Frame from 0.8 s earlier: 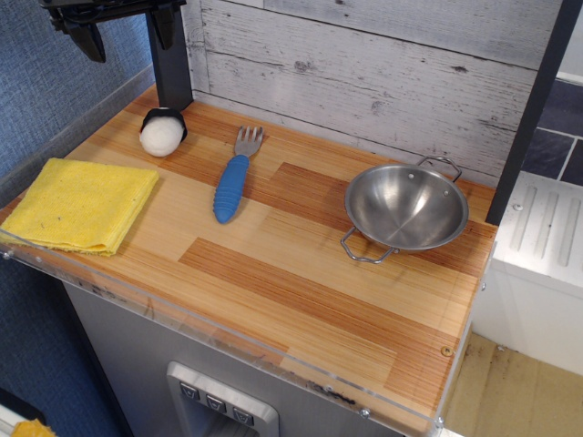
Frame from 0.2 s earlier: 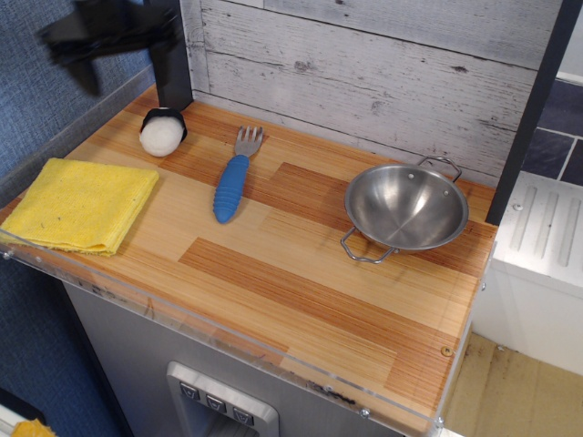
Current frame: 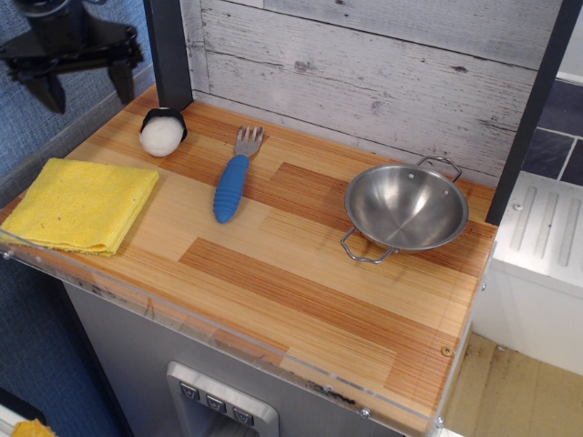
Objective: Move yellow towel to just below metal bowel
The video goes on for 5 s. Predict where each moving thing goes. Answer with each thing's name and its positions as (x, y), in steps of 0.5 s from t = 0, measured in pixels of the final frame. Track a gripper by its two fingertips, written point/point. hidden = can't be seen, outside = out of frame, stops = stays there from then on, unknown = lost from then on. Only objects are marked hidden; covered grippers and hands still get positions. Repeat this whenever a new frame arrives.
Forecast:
yellow towel: (82, 206) (82, 206) (82, 206) (82, 205) (82, 204) (143, 229) (203, 254) (264, 279) (283, 283) stops
fork with blue handle: (235, 176) (235, 176) (235, 176) (235, 176) (235, 176) (245, 177) (254, 177) (264, 178) stops
black robot gripper: (59, 113)/(128, 102) (19, 151)/(90, 147) (18, 188)/(85, 188) (25, 204)/(90, 206) (31, 221)/(96, 223) (90, 242)/(154, 251) (149, 262)/(212, 279) (208, 283)/(270, 308) (229, 275)/(294, 293) (238, 242)/(306, 252) (244, 197)/(314, 201)

